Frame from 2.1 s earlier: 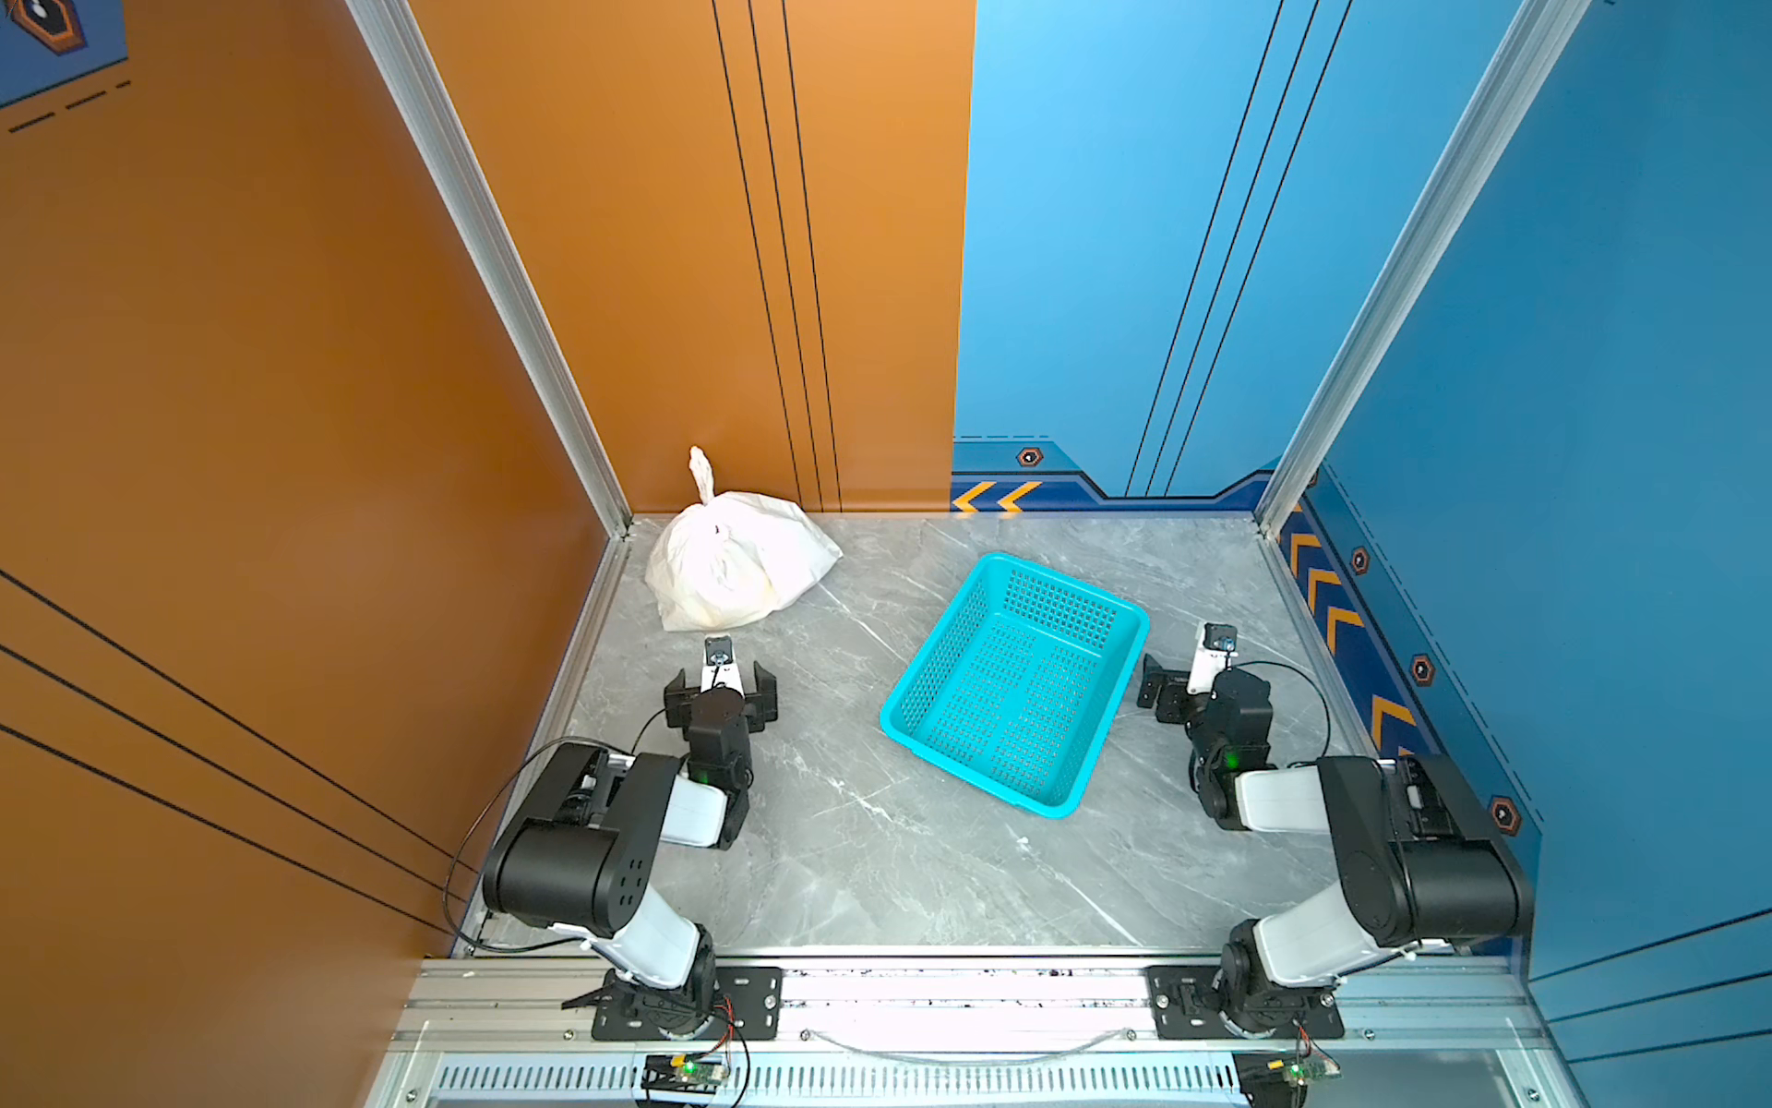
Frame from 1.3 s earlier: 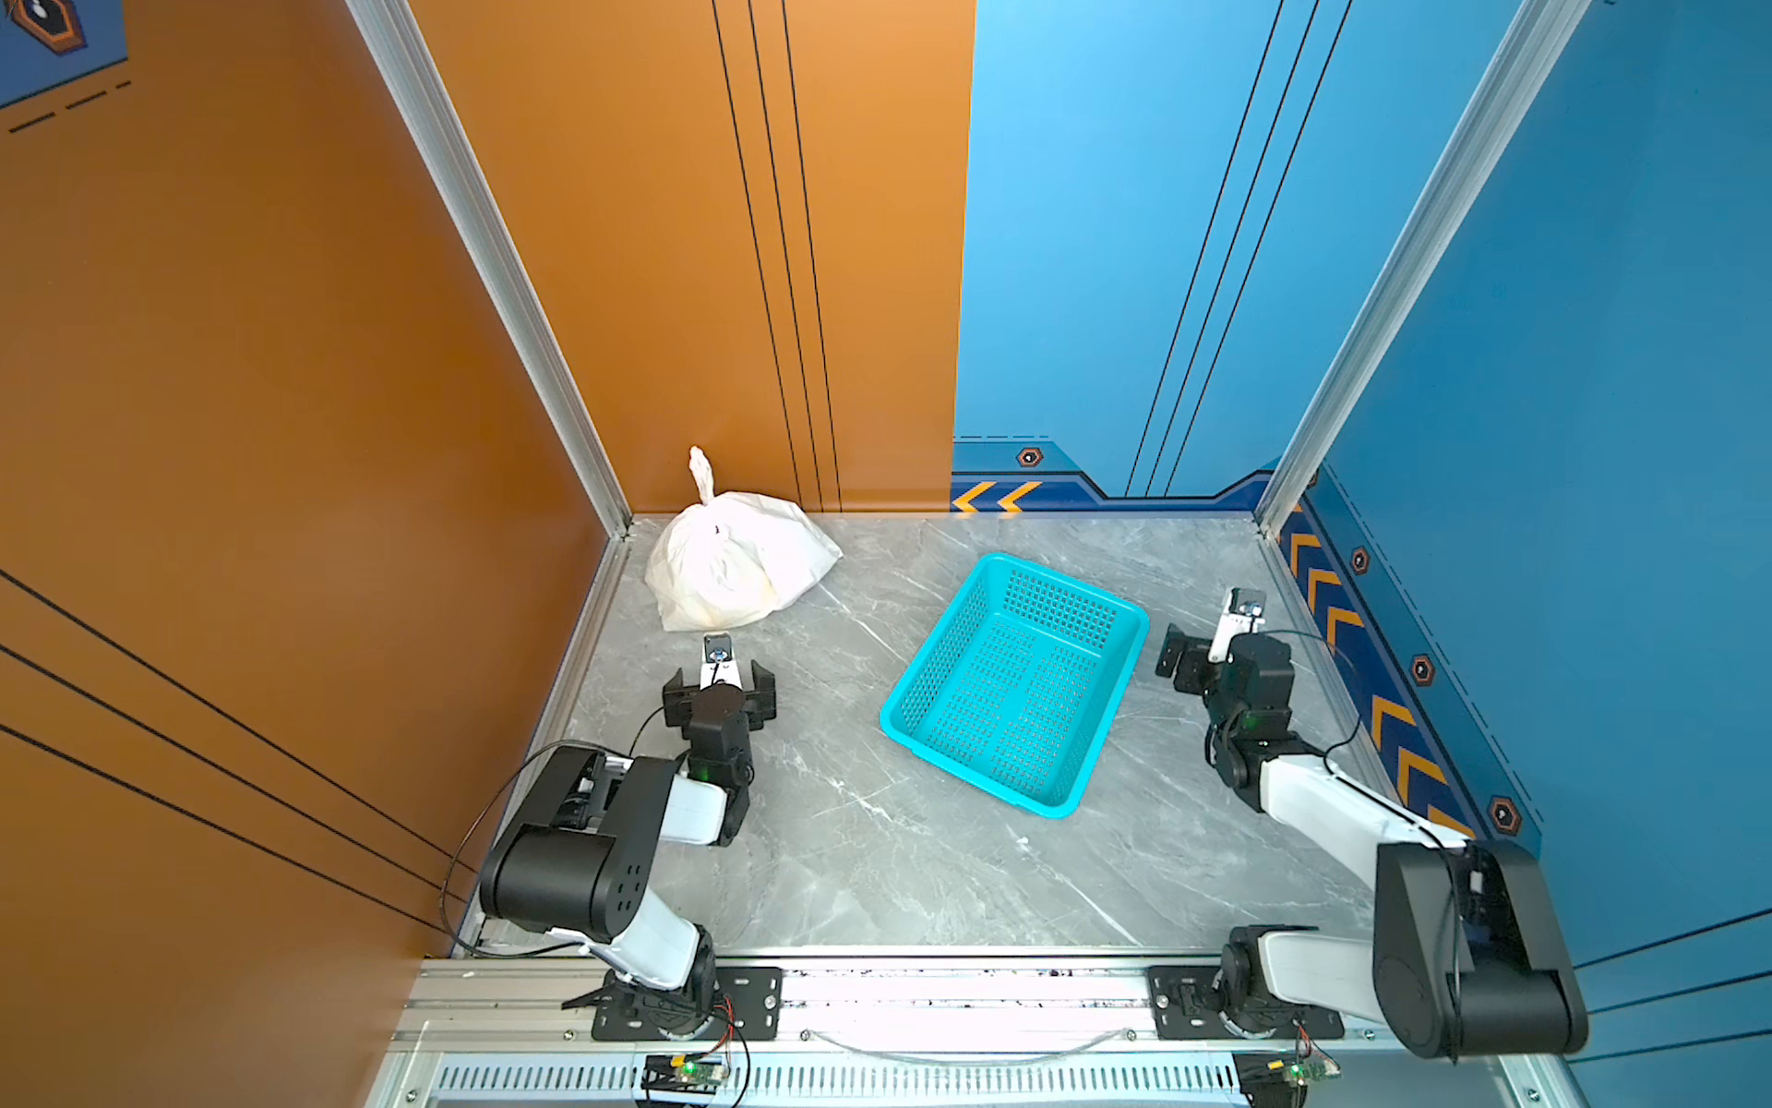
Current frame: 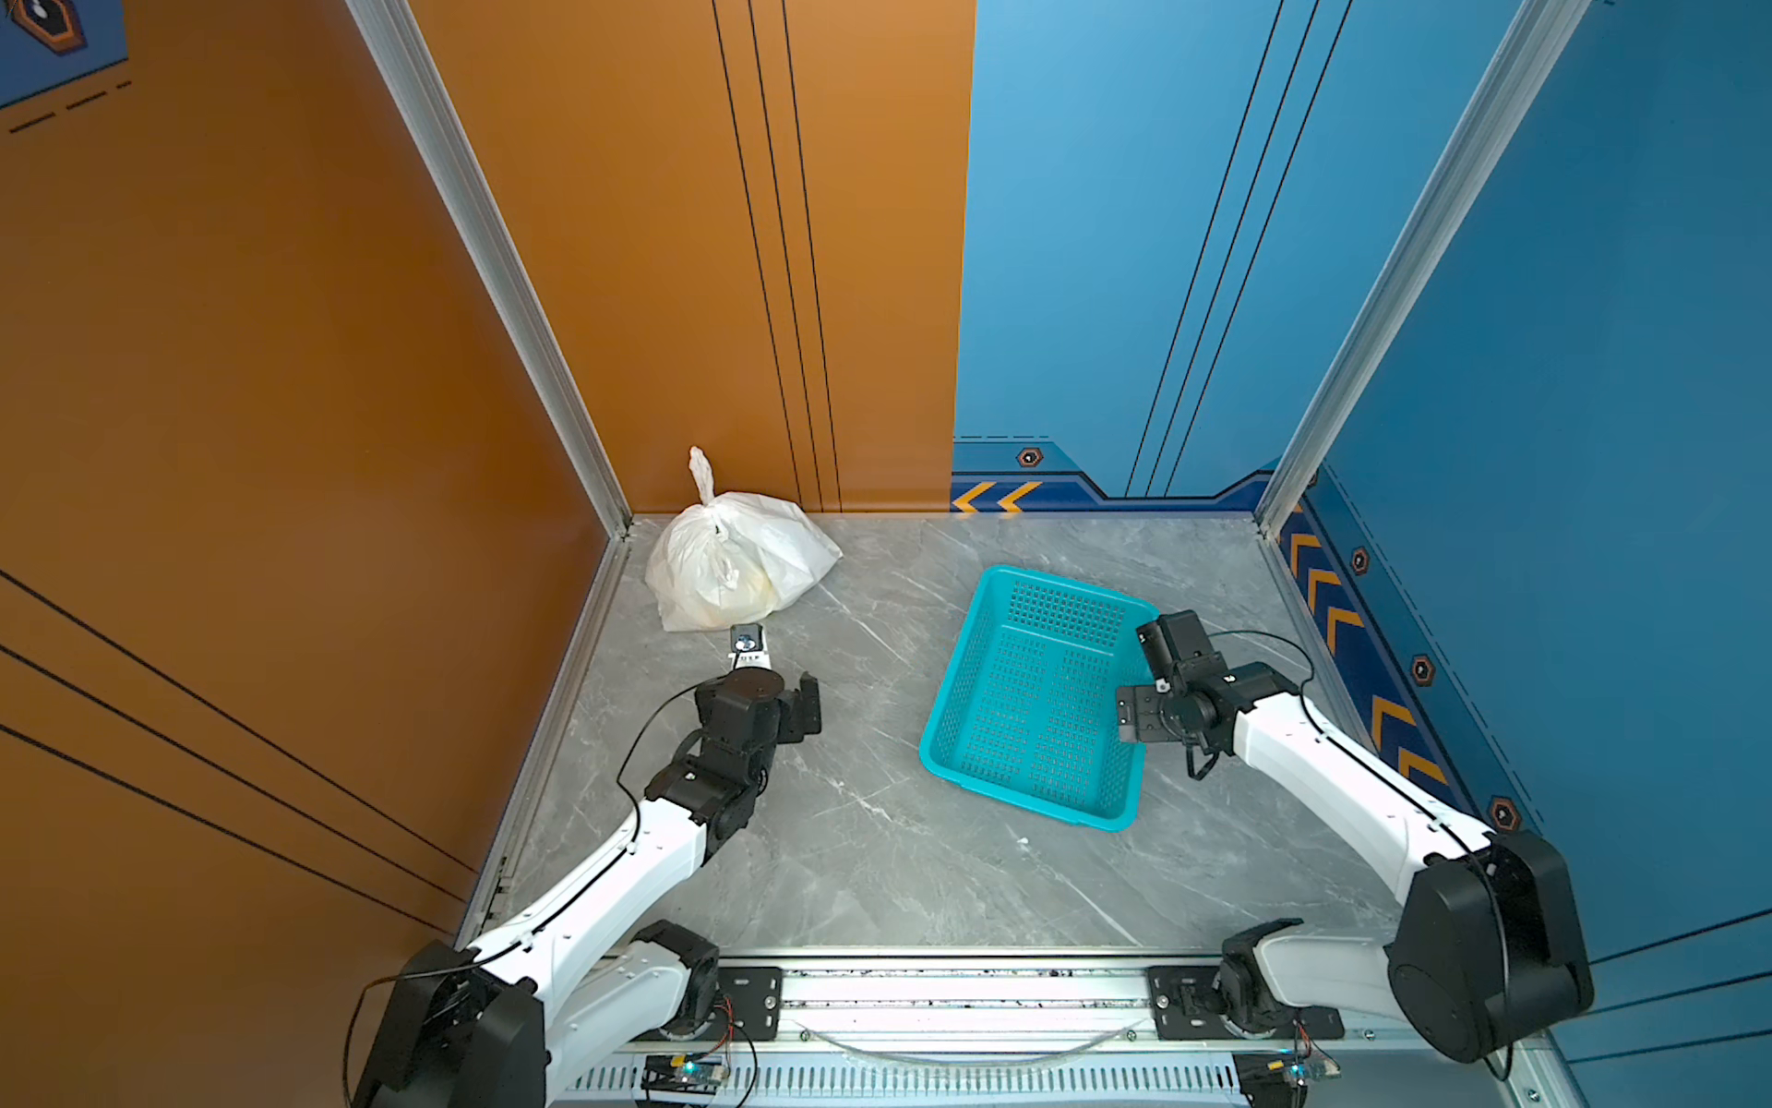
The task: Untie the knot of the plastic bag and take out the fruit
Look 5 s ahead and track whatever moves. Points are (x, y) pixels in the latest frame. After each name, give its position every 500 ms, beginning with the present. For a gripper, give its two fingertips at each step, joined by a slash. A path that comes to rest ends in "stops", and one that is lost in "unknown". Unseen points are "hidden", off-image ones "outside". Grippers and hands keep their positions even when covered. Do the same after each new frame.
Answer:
teal plastic basket: (1047, 695) (1072, 704) (1072, 704) (1106, 680) (1163, 640) (1201, 594) stops
white plastic bag: (736, 557) (736, 557) (736, 557) (736, 557) (736, 557) (736, 557) (736, 557) (736, 557) (736, 557) (761, 570) (797, 590)
robot's left gripper: (735, 676)/(805, 671) (772, 694)/(840, 693) (783, 699)/(849, 698) (779, 701)/(847, 700) (785, 707)/(851, 706) (790, 694)/(857, 693) (767, 653)/(835, 645) (672, 552)/(740, 530) (660, 530)/(710, 513) (713, 539)/(714, 539) (801, 576)/(802, 576)
robot's right gripper: (1132, 716)/(1209, 714) (1092, 679)/(1170, 672) (946, 680)/(1007, 665) (973, 684)/(993, 679) (1063, 642)/(1073, 640) (1104, 579)/(1114, 578) (1088, 577)/(1131, 569) (1051, 569)/(1111, 558) (1020, 626)/(1085, 609) (1028, 635)/(1095, 619) (1049, 649)/(1119, 637)

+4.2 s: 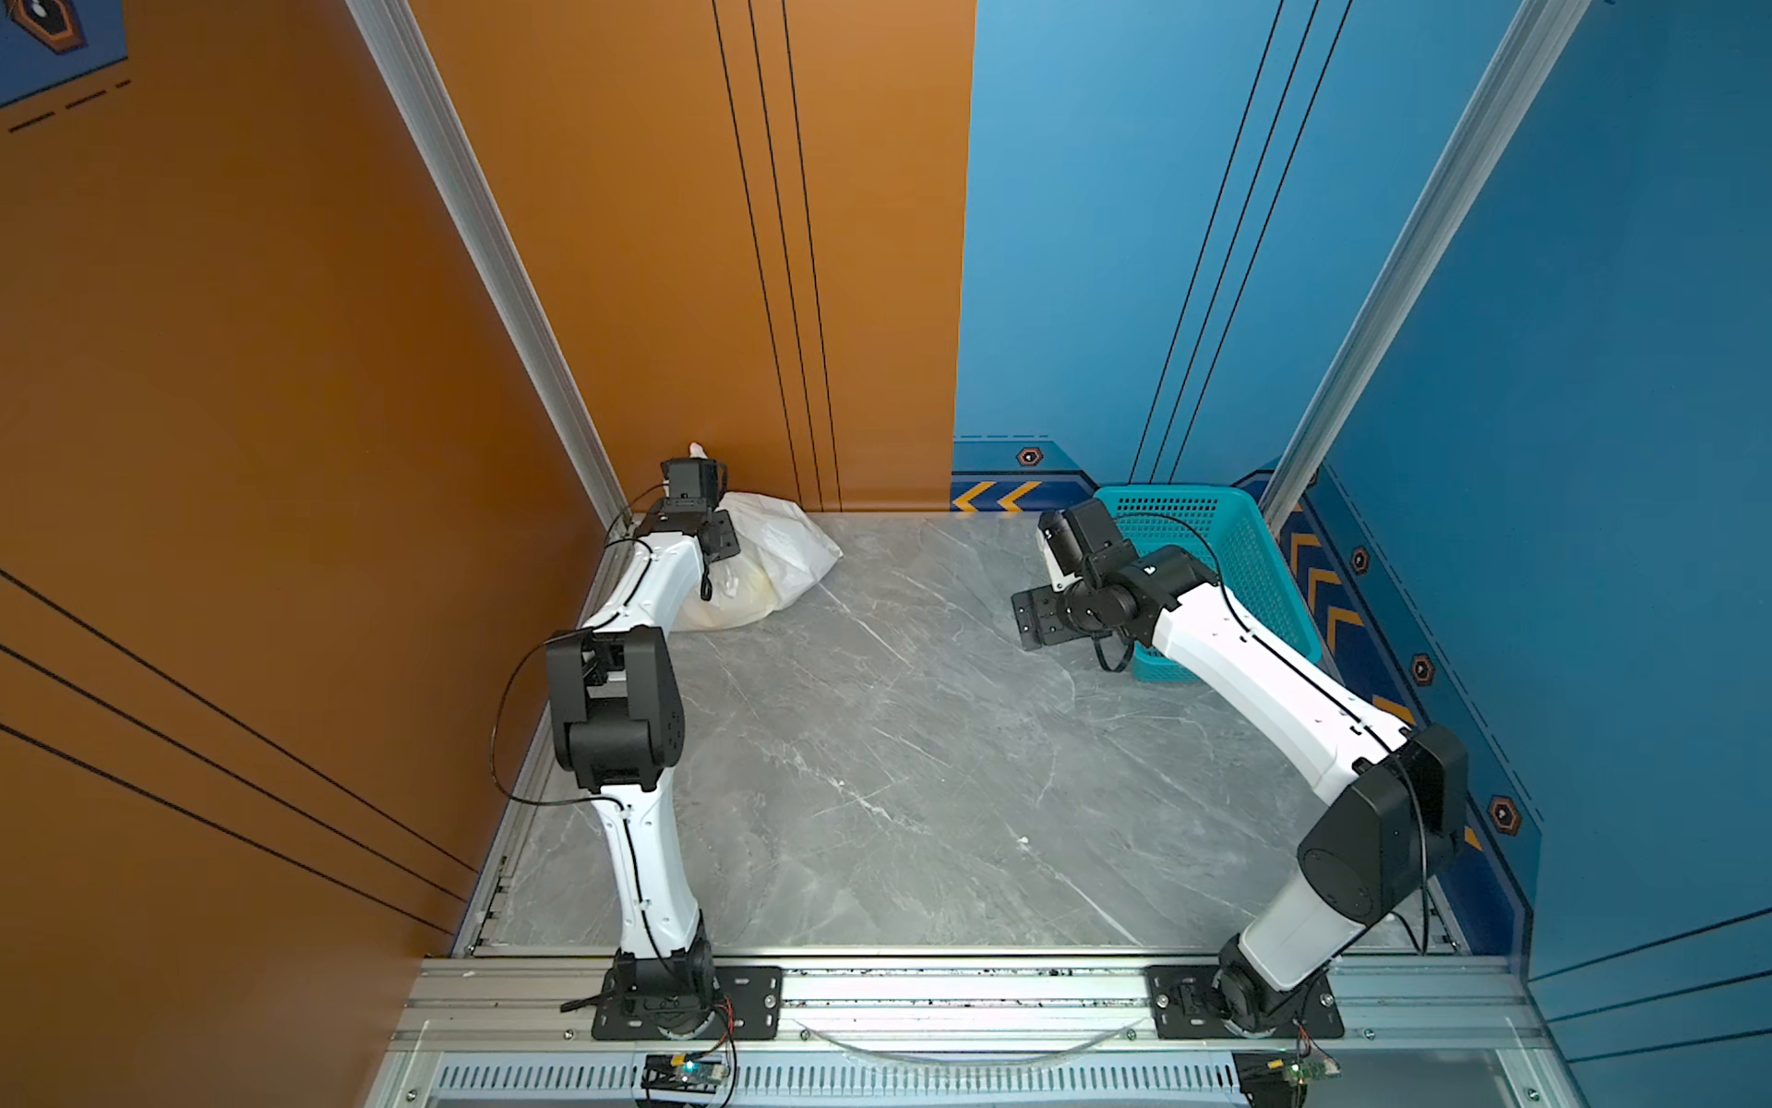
white plastic bag: (736, 557) (773, 577) (835, 624) (915, 704) (922, 726) (922, 726) (922, 726) (925, 726) (935, 728) (945, 729) (950, 729)
robot's left gripper: (678, 535)/(707, 526) (729, 545)/(729, 545) (846, 614)/(846, 615) (896, 743)/(896, 743) (846, 725)/(883, 731) (853, 721)/(894, 725) (870, 737)/(898, 740) (878, 748)/(882, 748) (870, 739)/(870, 739) (848, 742)/(848, 742) (855, 729)/(855, 729)
robot's right gripper: (1022, 622)/(1088, 606) (1037, 640)/(1104, 626) (1054, 656)/(1125, 643) (1044, 678)/(1114, 662) (990, 712)/(1054, 683) (942, 733)/(998, 697) (923, 725)/(975, 691) (916, 709)/(945, 688) (972, 691)/(973, 690) (1076, 694)/(1091, 692) (1006, 690)/(1049, 658)

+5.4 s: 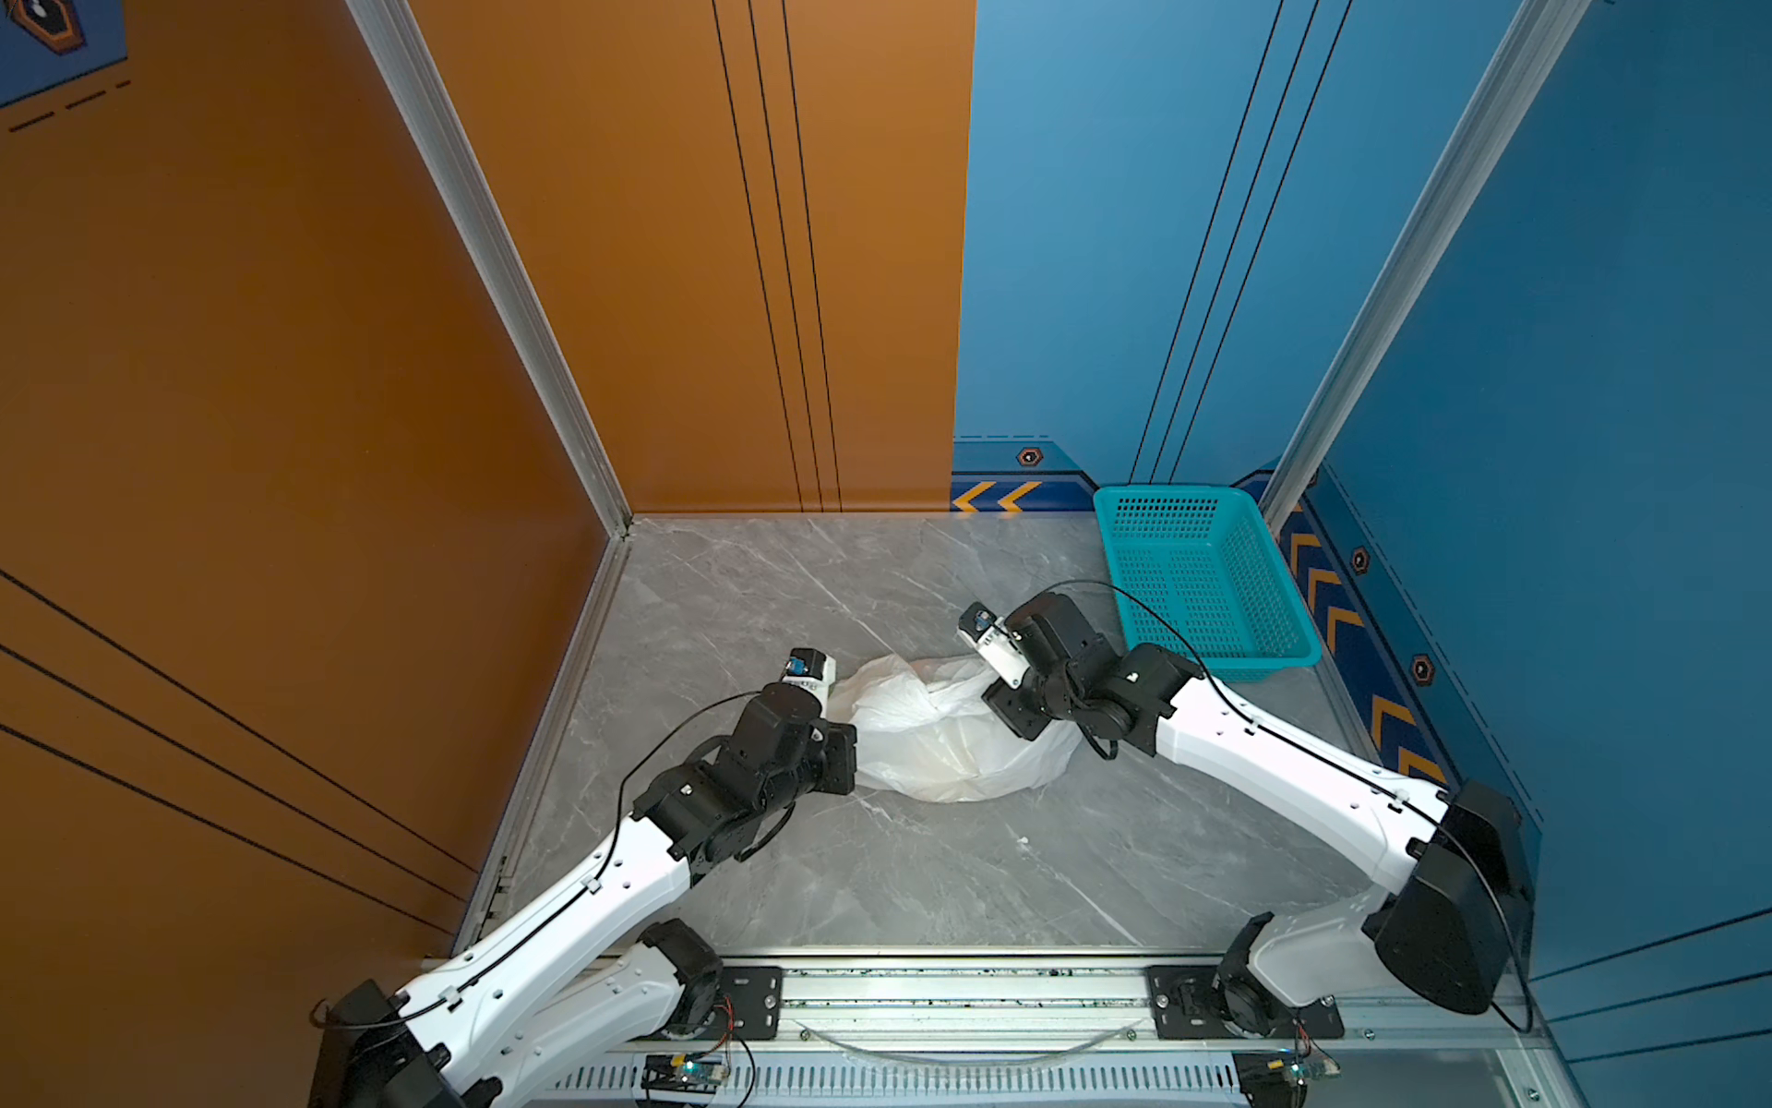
white plastic bag: (950, 729) (966, 723) (980, 729) (974, 741) (982, 745) (987, 743) (996, 750) (1011, 753) (1012, 753) (1003, 749) (995, 744)
robot's left gripper: (855, 729)/(855, 729) (849, 732)/(849, 732) (822, 739)/(870, 744) (896, 676)/(966, 701) (918, 636)/(989, 661) (855, 640)/(910, 653) (873, 670)/(875, 671) (909, 656)/(909, 656) (917, 652)/(917, 652) (915, 673)/(915, 673) (918, 706)/(918, 706)
robot's right gripper: (988, 698)/(1016, 666) (1054, 644)/(1056, 642) (1073, 652)/(1076, 651) (1048, 664)/(1050, 663) (1051, 665)/(1053, 663) (1084, 667)/(1086, 666) (1077, 705)/(1114, 689) (1014, 670)/(1069, 622) (971, 691)/(1014, 628) (1005, 673)/(1056, 623) (1057, 652)/(1123, 614)

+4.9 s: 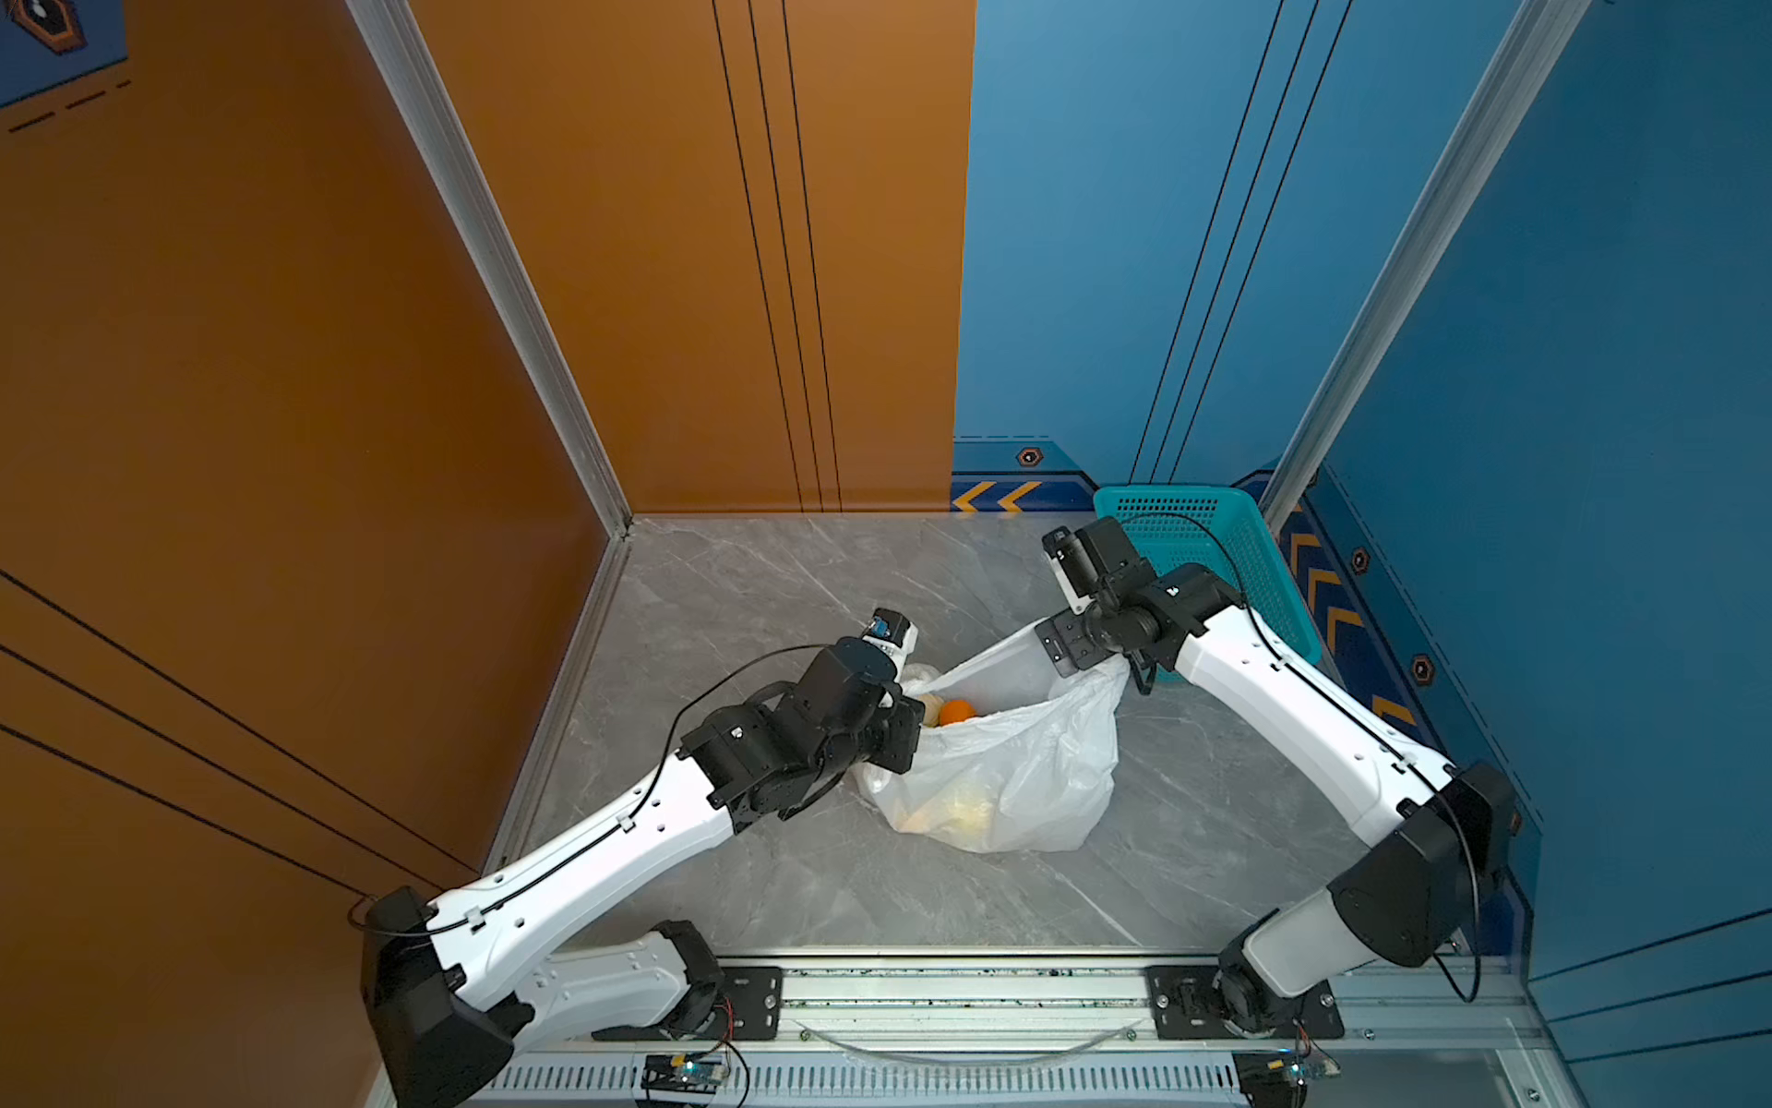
robot's left gripper: (917, 706)/(917, 706) (914, 700)/(914, 700) (915, 697)/(915, 697) (913, 696)/(913, 696) (865, 681)/(936, 697) (844, 681)/(917, 691) (805, 717)/(880, 724) (782, 747)/(858, 750) (821, 719)/(893, 747) (876, 645)/(945, 688) (895, 623)/(956, 664)
robot's right gripper: (1058, 641)/(1125, 605) (1058, 686)/(1124, 637) (992, 671)/(1041, 602) (972, 662)/(995, 610) (988, 634)/(990, 632) (1009, 618)/(1010, 616) (1019, 612)/(1021, 610) (1050, 594)/(1052, 593) (1046, 589)/(1048, 588) (1022, 596)/(1025, 594) (1007, 600)/(1009, 598)

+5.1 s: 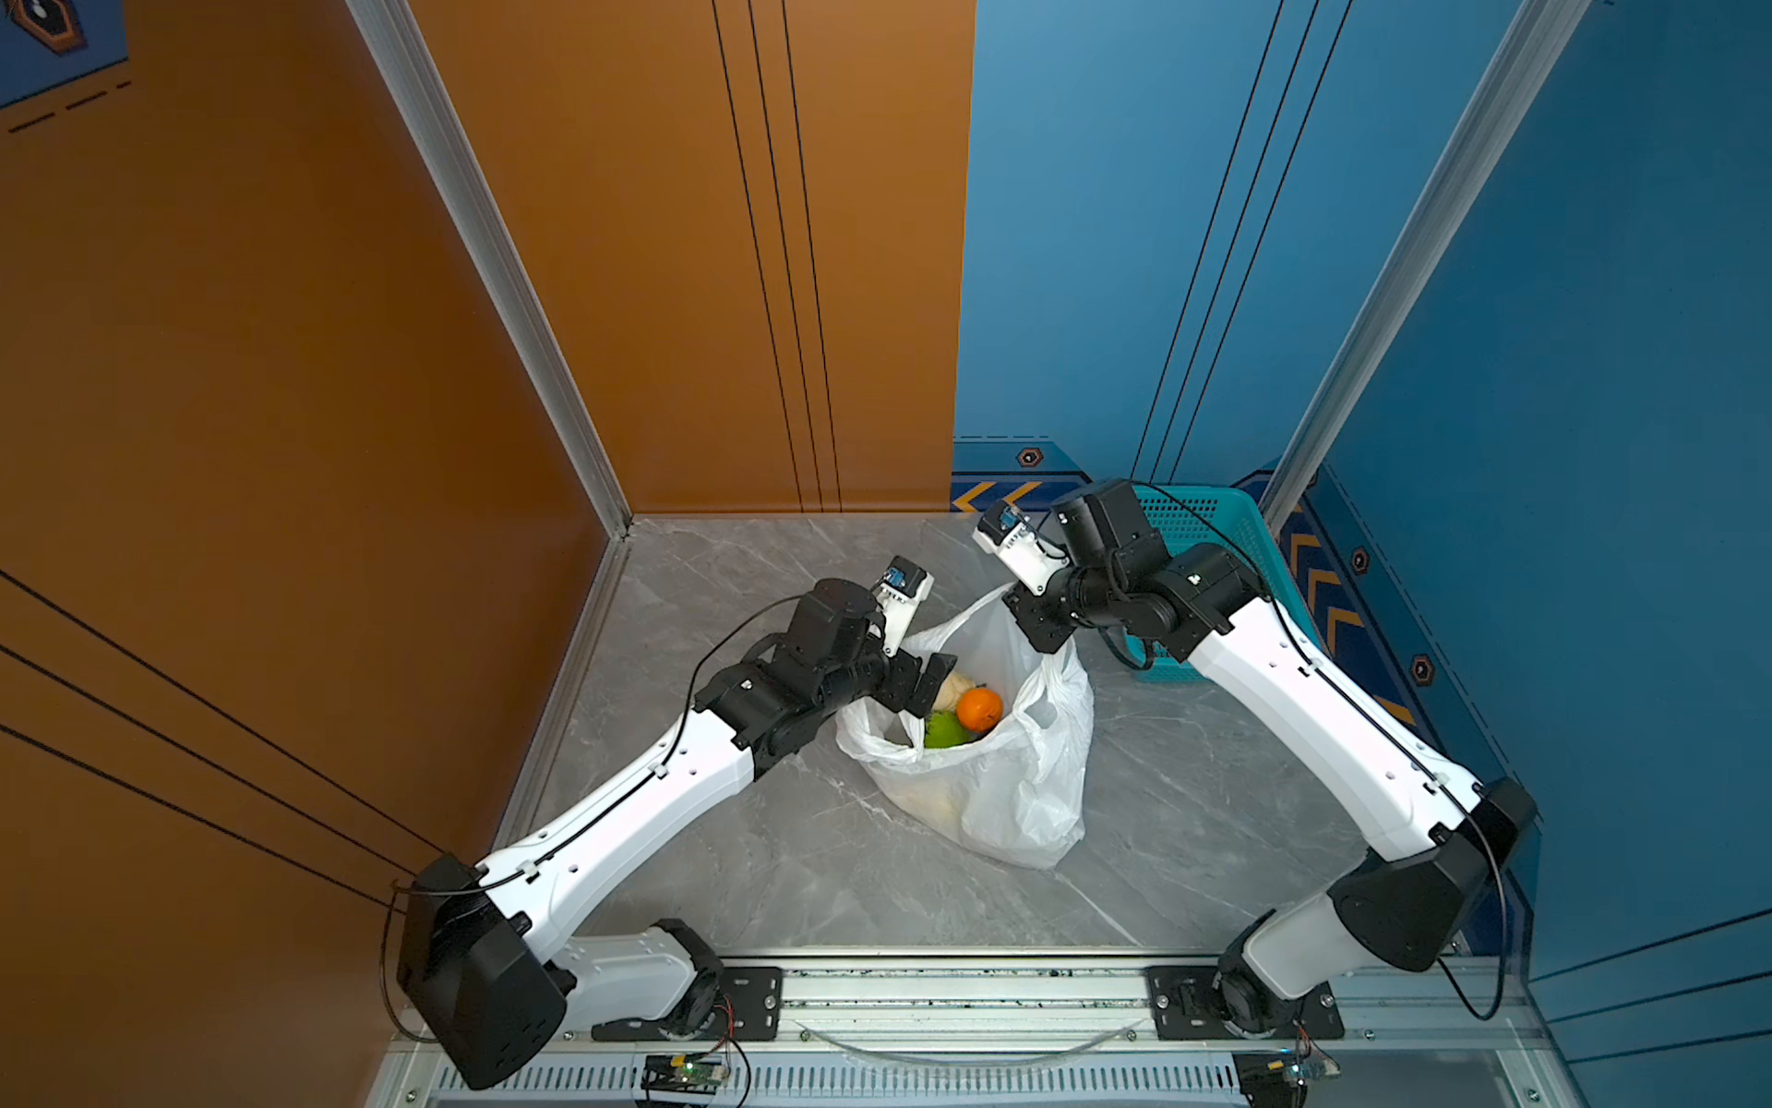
white plastic bag: (977, 731) (969, 728) (961, 728) (962, 738) (960, 757) (961, 777) (967, 795) (974, 772) (984, 754) (995, 759) (1001, 778)
orange fruit: (980, 709) (975, 708) (962, 708) (942, 719) (932, 730) stops
light green fruit: (944, 731) (938, 728) (925, 731) (912, 749) (905, 761) (909, 768) (919, 773) hidden hidden (940, 758) (939, 762)
robot's left gripper: (893, 618)/(954, 658) (856, 624)/(864, 626) (865, 642)/(865, 642) (866, 677)/(867, 677) (865, 695)/(865, 695) (869, 737)/(869, 737) (878, 740)/(878, 740) (878, 741)/(878, 741) (913, 750)/(913, 750) (914, 737)/(915, 737) (895, 743)/(895, 743)
robot's right gripper: (1006, 601)/(1008, 599) (1010, 599)/(1012, 597) (994, 613)/(1033, 577) (941, 678)/(993, 629) (927, 712)/(977, 680) (1042, 814)/(1096, 784) (968, 787)/(1029, 762) (962, 712)/(1029, 709) (999, 661)/(1070, 651) (969, 756)/(1038, 735) (1015, 845)/(1084, 816)

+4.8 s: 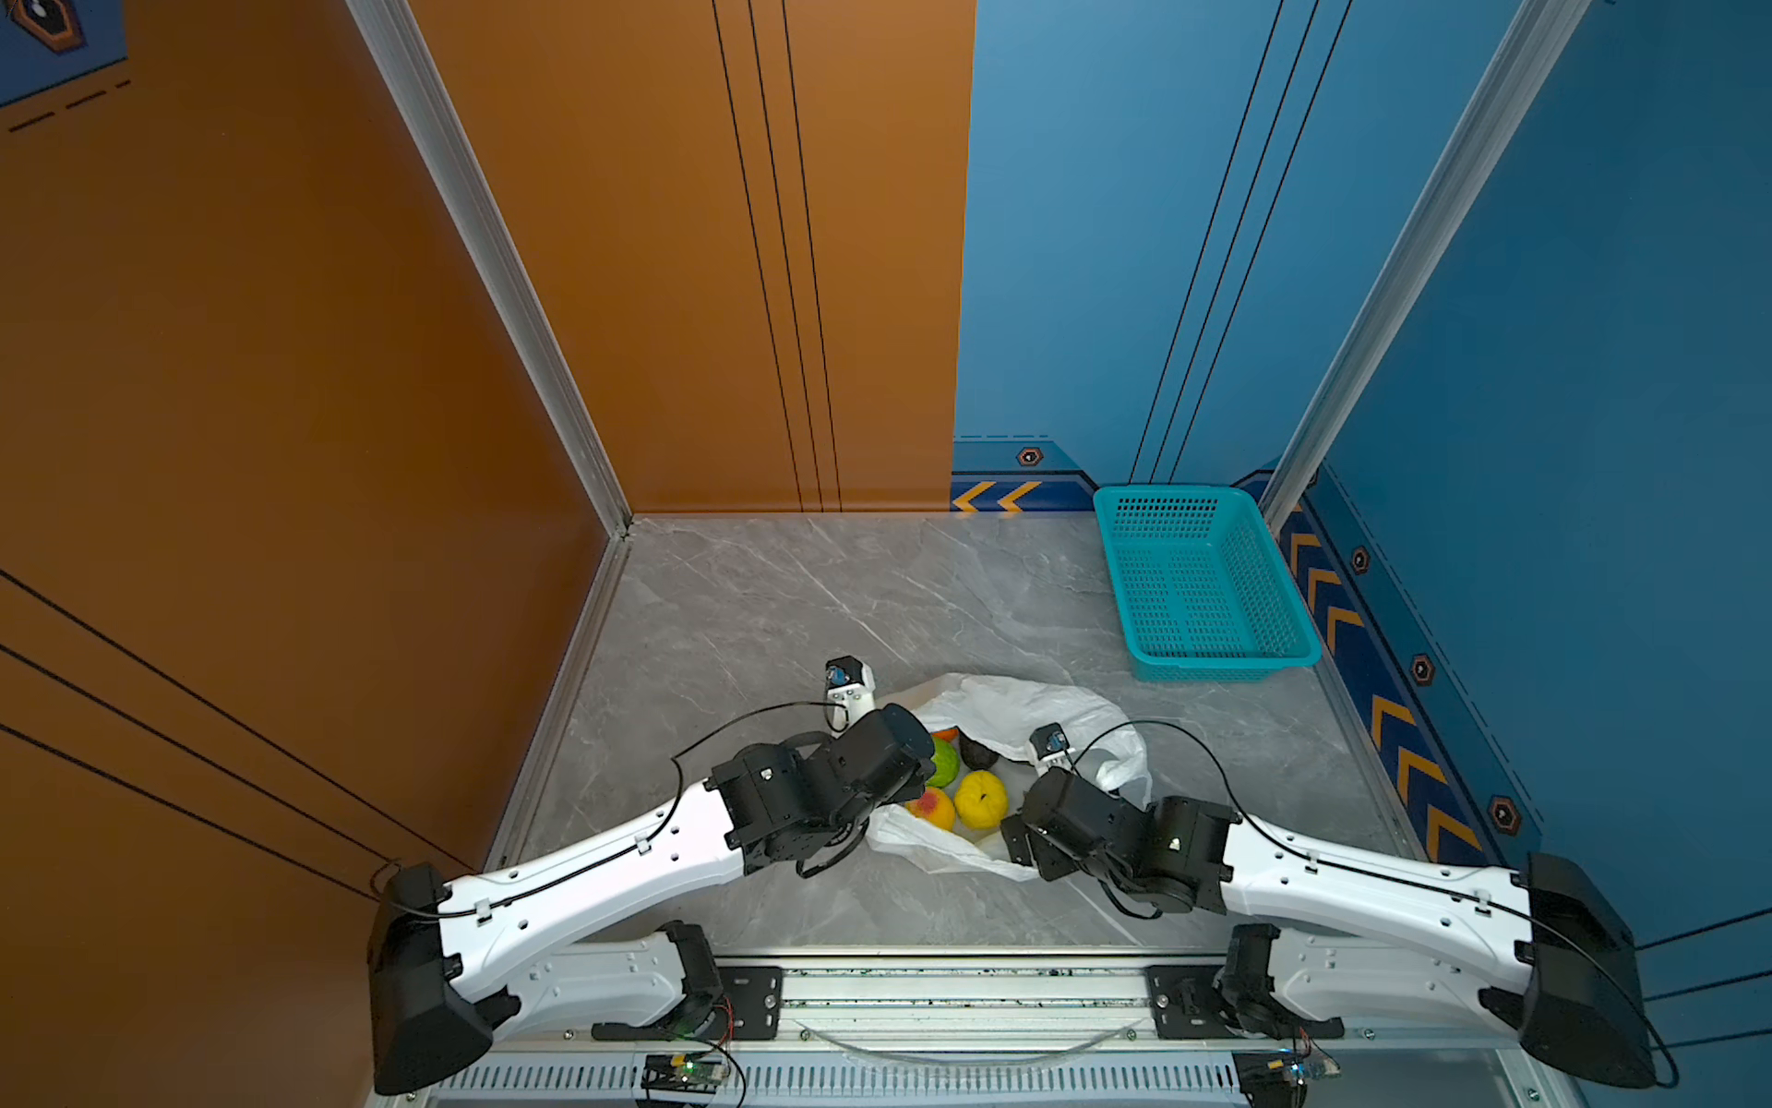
robot's left gripper: (901, 744)/(901, 744) (901, 738)/(901, 738) (916, 738)/(916, 738) (933, 777)/(933, 777) (942, 767)/(942, 767) (930, 789)/(930, 789) (936, 786)/(936, 786) (928, 791)/(928, 791) (926, 787)/(926, 787) (920, 776)/(920, 776) (913, 769)/(914, 769)
robot's right gripper: (1004, 830)/(1075, 804) (985, 862)/(1046, 813) (959, 831)/(1016, 786) (994, 692)/(1063, 672) (981, 823)/(1046, 788) (1021, 886)/(1088, 853) (994, 800)/(1065, 791) (971, 795)/(1035, 787) (976, 795)/(1021, 789) (970, 793)/(1013, 785) (965, 783)/(1007, 772)

